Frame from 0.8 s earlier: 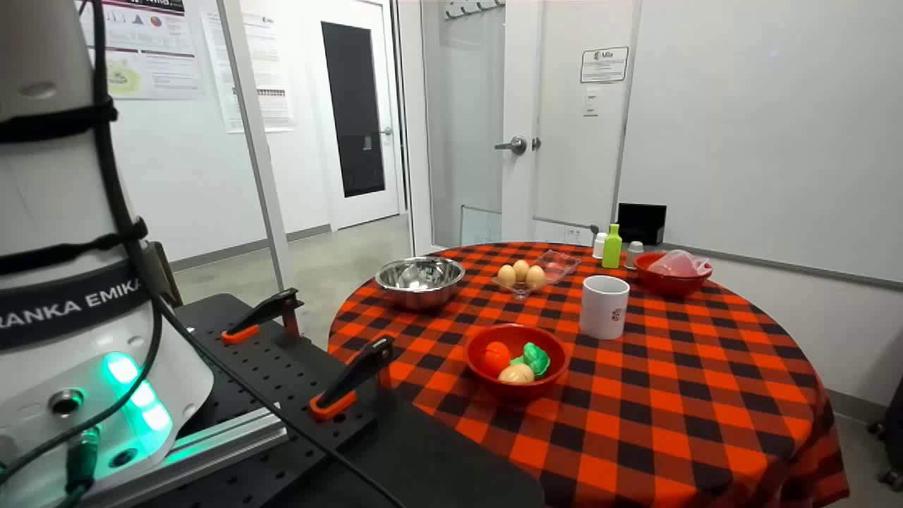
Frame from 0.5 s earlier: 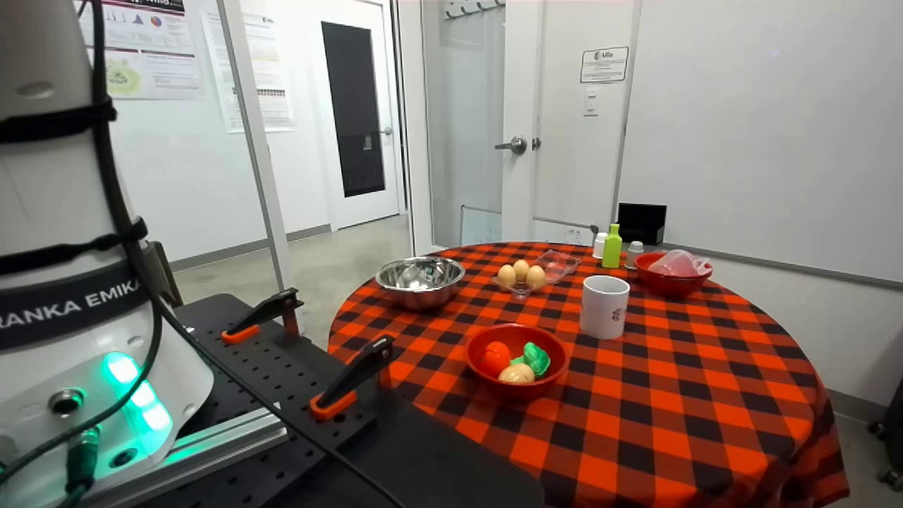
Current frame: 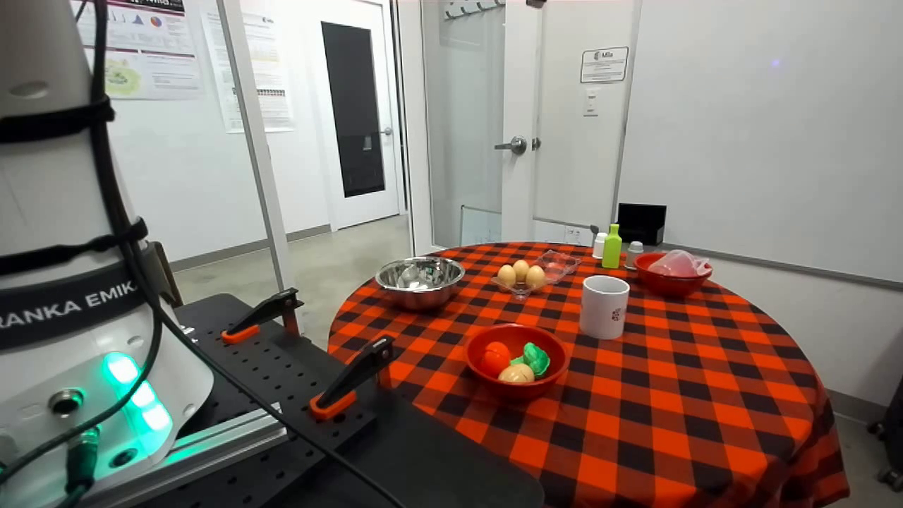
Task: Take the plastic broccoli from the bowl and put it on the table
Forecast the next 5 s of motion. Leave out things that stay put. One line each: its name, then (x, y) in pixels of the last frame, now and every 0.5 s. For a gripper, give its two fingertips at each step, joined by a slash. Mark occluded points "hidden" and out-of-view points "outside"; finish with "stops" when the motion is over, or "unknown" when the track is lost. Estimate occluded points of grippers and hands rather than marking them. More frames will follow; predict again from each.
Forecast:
gripper: (536, 10)/(483, 0) (542, 111)/(497, 92) (536, 195)/(499, 171) (522, 255)/(490, 231) (519, 294)/(492, 268) (530, 323)/(501, 296) (539, 343)/(509, 315) (549, 355)/(517, 328) (556, 362)/(524, 333) (557, 368)/(525, 339) (553, 374)/(525, 347)

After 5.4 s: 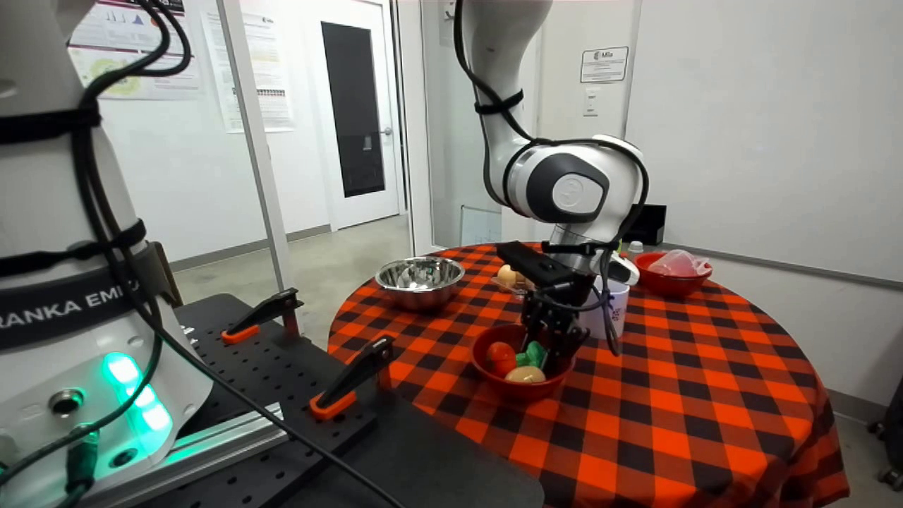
green plastic broccoli: (533, 357) (527, 313) (521, 269) (490, 251) (482, 262) (498, 282) (510, 294) (520, 302) (531, 310) stops
red plastic tomato: (501, 358) (510, 357) (520, 356) stops
gripper: (544, 373)/(527, 356) (552, 358)/(533, 341) (549, 289)/(528, 274) (499, 256)/(478, 242) (494, 275)/(473, 262) (508, 293)/(488, 280) (526, 304)/(507, 295) (544, 311)/(518, 300) (554, 311)/(518, 296) (565, 286)/(529, 271) (564, 262)/(527, 243)

